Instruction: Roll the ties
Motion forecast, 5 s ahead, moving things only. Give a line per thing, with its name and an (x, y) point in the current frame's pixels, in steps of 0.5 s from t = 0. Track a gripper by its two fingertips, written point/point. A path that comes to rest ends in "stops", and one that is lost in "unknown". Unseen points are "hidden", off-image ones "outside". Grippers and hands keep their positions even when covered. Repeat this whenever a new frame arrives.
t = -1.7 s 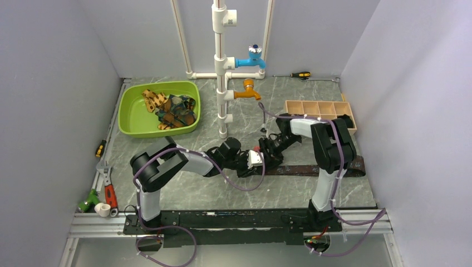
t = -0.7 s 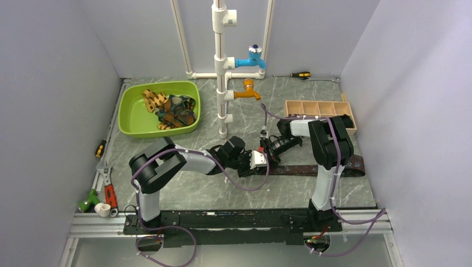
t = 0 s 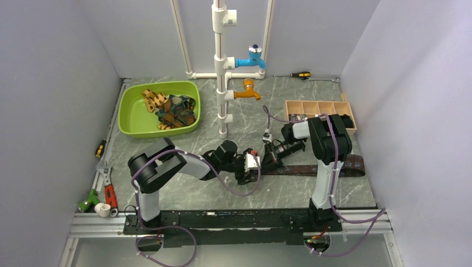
robot's left gripper: (256, 165)/(257, 181) (260, 170)/(260, 174) (258, 171)/(259, 175) (254, 166)/(254, 178) (253, 166)/(254, 180) (258, 168)/(258, 172) (255, 169)/(256, 173) (244, 167)/(246, 179) (247, 166)/(249, 176) (256, 168)/(257, 174) (259, 169)/(259, 175)

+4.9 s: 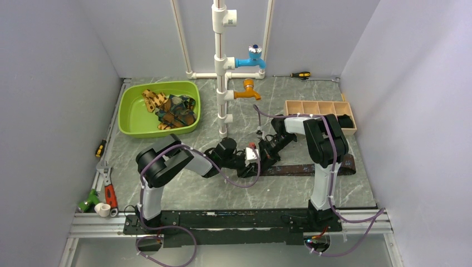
dark brown patterned tie: (306, 169) (307, 169) (308, 170) (308, 170) (309, 170) (309, 168) (306, 165) (304, 162) (308, 158) (310, 156) (311, 156)
robot's right gripper: (258, 171)/(258, 171) (265, 163)/(269, 164) (260, 168)/(263, 169) (265, 170)/(265, 170) (268, 172)/(268, 172) (268, 167)/(271, 167) (306, 161)/(310, 160) (334, 164)/(337, 162) (347, 158)/(354, 154) (327, 138)/(338, 135) (268, 152)/(271, 154)

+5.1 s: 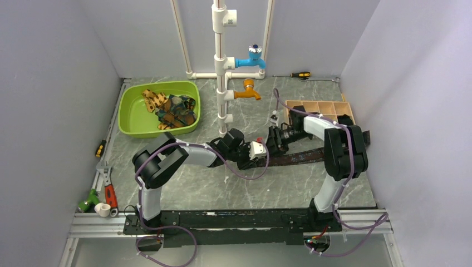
robot's left gripper: (255, 162)/(255, 166) (254, 162)/(255, 166) (247, 158)/(249, 170) (247, 156)/(249, 169) (254, 161)/(255, 165) (254, 161)/(255, 165) (253, 159)/(255, 167) (253, 157)/(255, 169) (261, 160)/(262, 165) (255, 161)/(255, 166) (254, 159)/(256, 167)
robot's right gripper: (262, 155)/(265, 157) (254, 161)/(257, 163) (256, 163)/(256, 163) (256, 163)/(256, 163) (257, 162)/(258, 162) (258, 157)/(262, 158) (257, 160)/(258, 160) (264, 162)/(264, 162) (265, 162)/(265, 162) (262, 155)/(268, 158) (261, 160)/(261, 160)

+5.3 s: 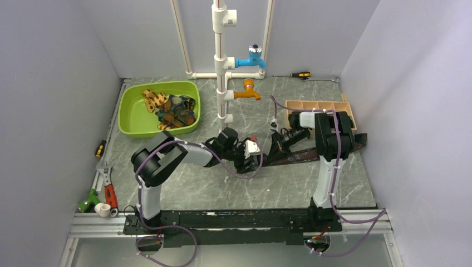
dark brown patterned tie: (310, 155) (310, 155) (309, 155) (306, 154) (305, 154) (305, 154) (304, 154) stops
robot's left gripper: (253, 156)/(255, 170) (264, 153)/(266, 166) (260, 159)/(261, 163) (253, 159)/(254, 164) (251, 155)/(253, 165) (251, 153)/(254, 168) (264, 157)/(265, 163) (252, 157)/(253, 163) (252, 157)/(253, 163) (252, 158)/(253, 164) (244, 152)/(248, 169)
robot's right gripper: (267, 162)/(267, 162) (268, 161)/(268, 162) (265, 159)/(268, 160) (260, 154)/(264, 156) (260, 158)/(261, 158) (265, 160)/(265, 160) (265, 159)/(265, 159) (258, 152)/(263, 154) (252, 156)/(256, 159) (252, 156)/(253, 157) (257, 159)/(257, 159)

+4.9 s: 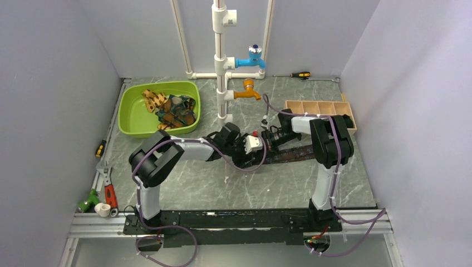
dark brown patterned tie: (300, 153) (300, 153) (300, 153) (300, 153) (295, 150) (291, 149) stops
robot's left gripper: (248, 153)/(251, 166) (241, 140)/(246, 161) (254, 149)/(254, 169) (262, 151)/(262, 165) (257, 156)/(258, 160) (250, 155)/(251, 160) (251, 156)/(252, 160) (251, 155)/(253, 160) (251, 155)/(253, 160) (251, 155)/(253, 160) (251, 152)/(254, 165)
robot's right gripper: (255, 158)/(255, 159) (263, 161)/(263, 161) (264, 160)/(264, 161) (264, 160)/(264, 160) (264, 155)/(267, 156) (260, 148)/(265, 150) (253, 151)/(257, 153) (255, 151)/(255, 151) (254, 154)/(256, 155) (253, 152)/(257, 155) (258, 156)/(258, 156)

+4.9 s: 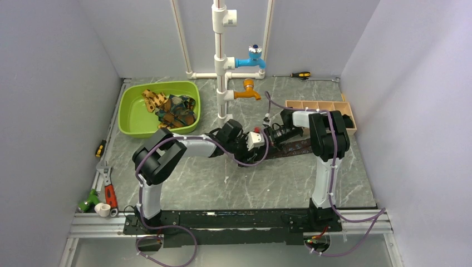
robot's left gripper: (251, 153)/(254, 164) (254, 149)/(255, 164) (262, 149)/(263, 159) (255, 153)/(255, 159) (251, 154)/(252, 160) (251, 155)/(252, 160) (251, 153)/(253, 162) (253, 151)/(255, 163) (261, 149)/(263, 159) stops
robot's right gripper: (257, 155)/(258, 155) (263, 157)/(263, 157) (264, 156)/(264, 156) (265, 150)/(268, 152) (267, 145)/(271, 147) (251, 149)/(255, 152) (255, 153)/(255, 153) (259, 154)/(259, 154) (262, 154)/(263, 154) (265, 152)/(267, 153) (263, 146)/(268, 149)

